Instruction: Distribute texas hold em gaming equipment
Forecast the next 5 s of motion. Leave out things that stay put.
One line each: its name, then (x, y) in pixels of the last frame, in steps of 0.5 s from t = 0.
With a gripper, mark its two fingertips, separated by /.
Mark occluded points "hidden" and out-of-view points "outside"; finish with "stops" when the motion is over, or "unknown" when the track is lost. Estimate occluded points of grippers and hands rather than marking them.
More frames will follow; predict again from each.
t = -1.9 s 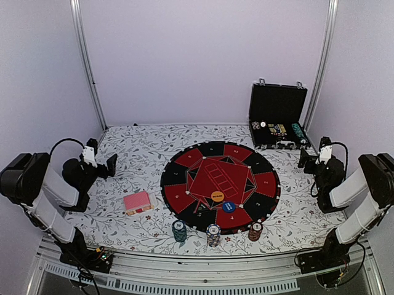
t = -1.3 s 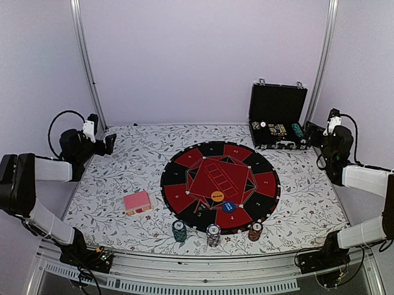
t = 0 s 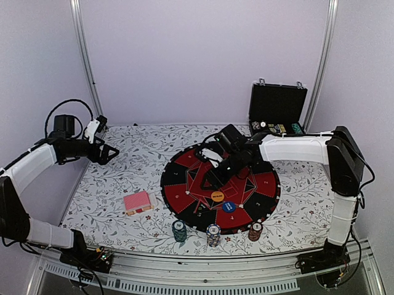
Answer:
black and red triangular marker: (201, 207) (201, 207) (201, 207) (198, 207) (196, 207) (194, 207) (194, 207) (187, 201) (181, 197) (177, 193) (175, 191)
robot's left gripper: (104, 143)/(118, 152) (104, 142)/(118, 151) (103, 140)/(118, 150) (103, 137)/(117, 147) (102, 135)/(116, 145) stops
robot's right gripper: (202, 188)/(209, 181) (200, 206)/(205, 198) (201, 212)/(206, 202) (201, 208)/(204, 202) (195, 208)/(200, 197) (198, 211)/(203, 200) (197, 212)/(202, 201) (195, 209)/(198, 202) (181, 197)/(184, 192) (186, 192)/(194, 180) (209, 197)/(221, 185)

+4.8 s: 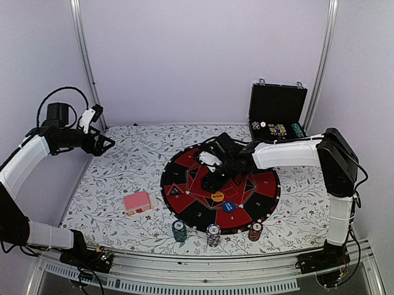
orange big blind button: (217, 196) hidden hidden hidden hidden (222, 184) hidden hidden hidden (220, 175) (221, 166)
robot's right gripper: (202, 188)/(214, 176) (213, 201)/(225, 189) (216, 201)/(226, 191) (216, 198)/(224, 190) (220, 178)/(227, 173) (221, 163)/(231, 157) (214, 184)/(228, 175) (218, 188)/(231, 180) (219, 189)/(229, 182) (218, 181)/(227, 176) (220, 164)/(228, 160)

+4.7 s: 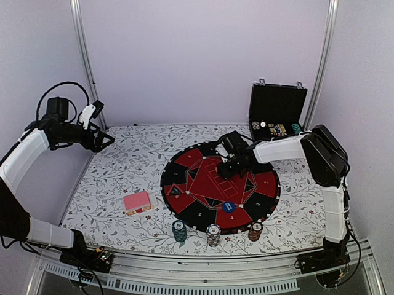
orange big blind button: (221, 169) (221, 164) (220, 159) stops
blue small blind button: (228, 207) (228, 207) (228, 207) (228, 207) hidden (238, 212) (245, 215) stops
robot's left gripper: (100, 130)/(114, 140) (100, 130)/(114, 140) (100, 132)/(114, 142) (99, 133)/(113, 143) (99, 132)/(113, 143) (99, 131)/(113, 141) (99, 131)/(113, 141) (99, 133)/(113, 143) (104, 146)/(118, 155) stops
robot's right gripper: (220, 173)/(228, 168) (219, 162)/(228, 157) (222, 171)/(236, 164) (219, 201)/(229, 193) (221, 207)/(230, 200) (232, 211)/(239, 205) (230, 207)/(242, 196) (236, 194)/(250, 185) (251, 216)/(267, 207) (249, 230)/(265, 220) (248, 232)/(261, 223)

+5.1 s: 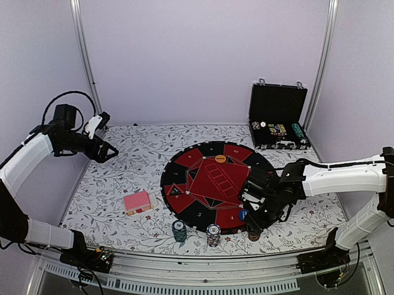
red and black poker chips: (257, 228) (257, 228) hidden hidden hidden hidden hidden hidden (236, 162) stops
robot's right gripper: (248, 232)/(260, 224) (250, 231)/(259, 225) (249, 223)/(258, 217) (235, 176)/(245, 172) (231, 157)/(239, 154) (230, 165)/(238, 163) (232, 164)/(240, 161) (231, 163)/(241, 160) (231, 161)/(245, 157) (235, 201)/(254, 192) (244, 228)/(265, 217)

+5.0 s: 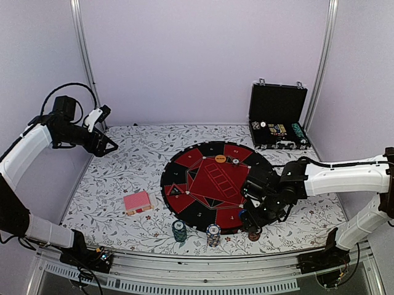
robot's right gripper: (245, 229)/(265, 218) (245, 234)/(263, 225) (246, 236)/(262, 228) (248, 236)/(261, 228) (251, 235)/(261, 229) (252, 236)/(263, 229) (253, 235)/(263, 229) (252, 234)/(261, 229) (251, 233)/(261, 228) (240, 214)/(251, 209) (197, 200)/(206, 194)

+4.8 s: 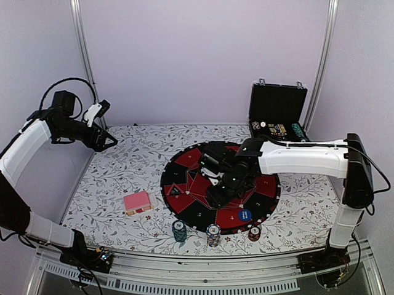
robot's right gripper: (212, 204)/(221, 198) (187, 201)/(195, 195) (187, 200)/(195, 195) (186, 193)/(199, 185) (219, 192)/(236, 183) (248, 209)/(267, 201) (249, 225)/(270, 217) (246, 237)/(265, 227) (246, 238)/(260, 231) (246, 238)/(257, 232) (248, 234)/(257, 229)

